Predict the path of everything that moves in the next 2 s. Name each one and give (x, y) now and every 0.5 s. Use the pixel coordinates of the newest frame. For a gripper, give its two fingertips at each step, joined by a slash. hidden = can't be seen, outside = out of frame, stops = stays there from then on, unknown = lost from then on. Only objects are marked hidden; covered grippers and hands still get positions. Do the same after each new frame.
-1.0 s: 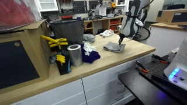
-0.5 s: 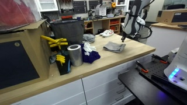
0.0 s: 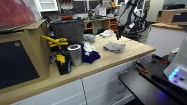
gripper: (120, 38)/(118, 40) (118, 33)/(114, 36) (117, 30)/(112, 32) (115, 24)/(109, 26) (113, 18)/(106, 19)

